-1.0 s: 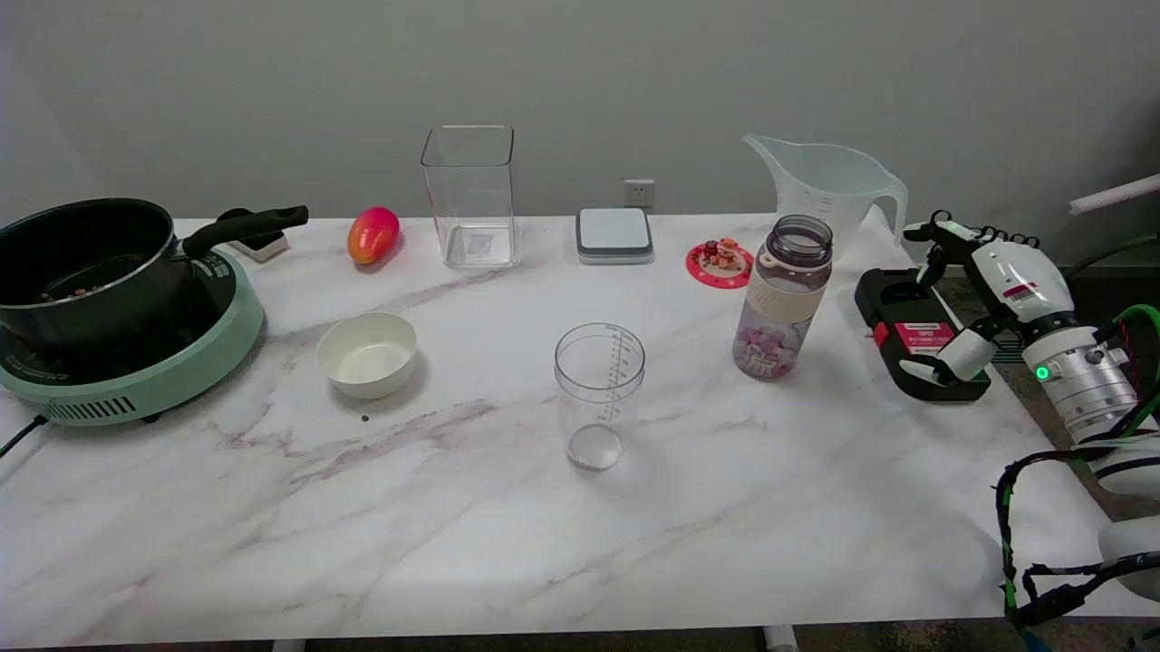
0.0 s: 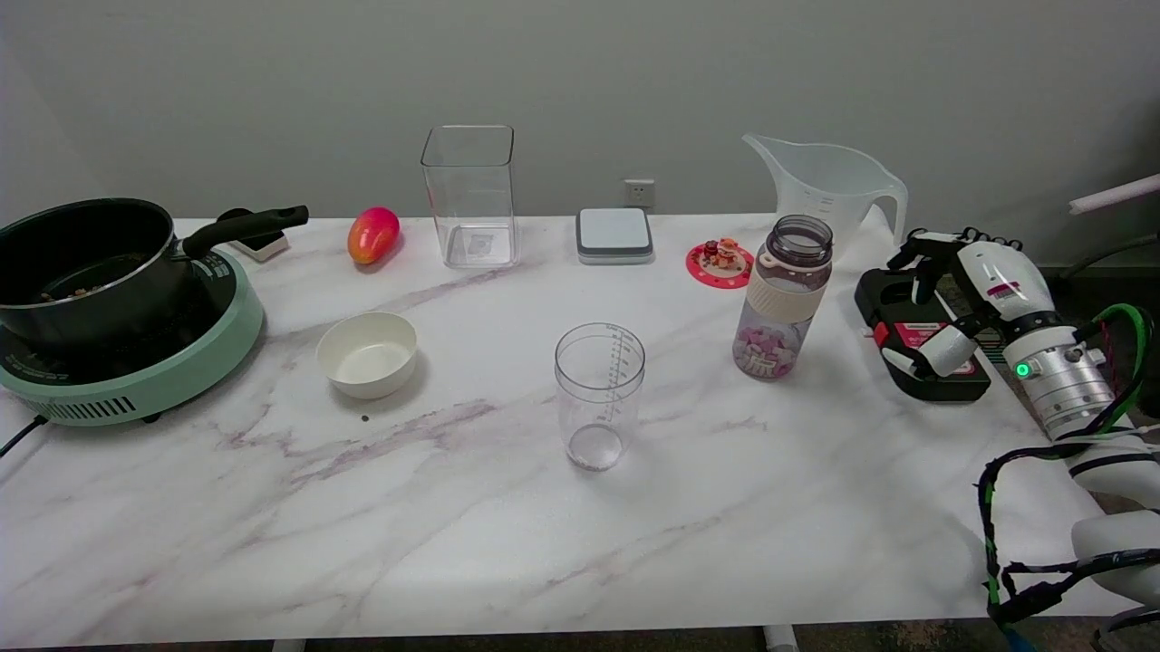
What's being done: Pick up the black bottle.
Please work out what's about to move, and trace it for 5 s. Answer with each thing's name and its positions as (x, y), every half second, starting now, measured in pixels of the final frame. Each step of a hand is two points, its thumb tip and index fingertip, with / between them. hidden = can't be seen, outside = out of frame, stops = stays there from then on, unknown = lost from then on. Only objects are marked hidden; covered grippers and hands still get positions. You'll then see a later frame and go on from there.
robot hand: (883, 351)/(888, 264) (884, 351)/(888, 273) (890, 360)/(912, 226) (846, 344)/(874, 219) (832, 346)/(851, 224) (818, 347)/(831, 230) (801, 346)/(816, 240) (785, 347)/(803, 248) (762, 337)/(783, 256) (732, 319)/(759, 266) (734, 310)/(761, 268)

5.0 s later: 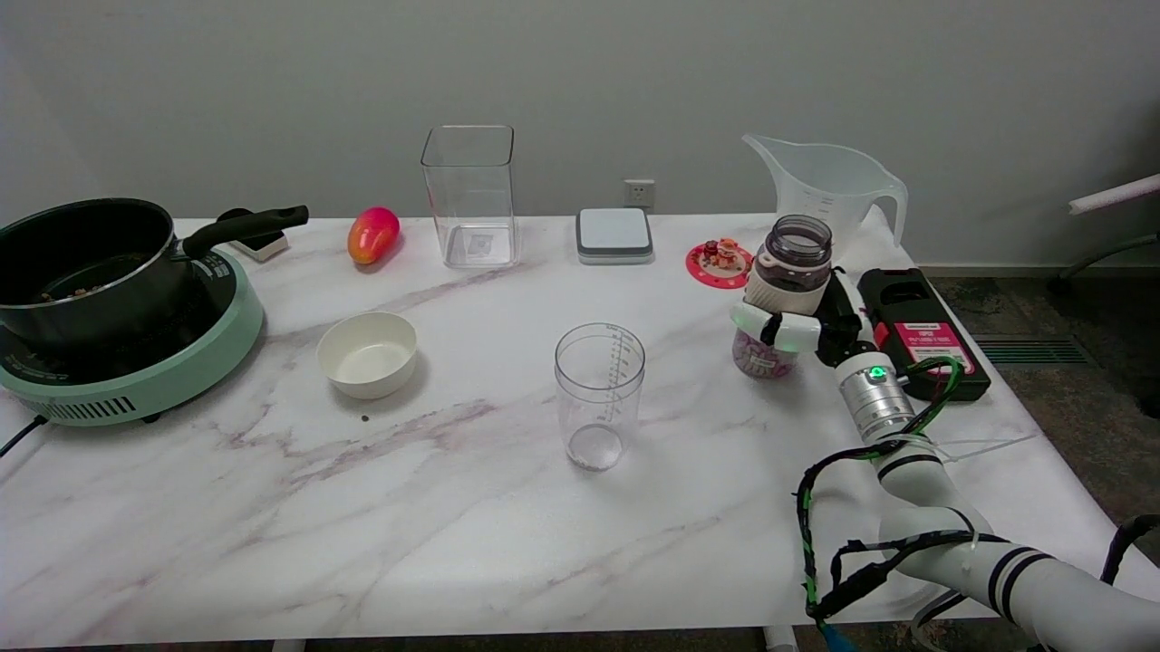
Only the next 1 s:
translucent dark bottle with beige band: (781, 299) (774, 297) (763, 254)
robot hand: (734, 310)/(761, 268) (723, 308)/(750, 264) (709, 272)/(738, 219)

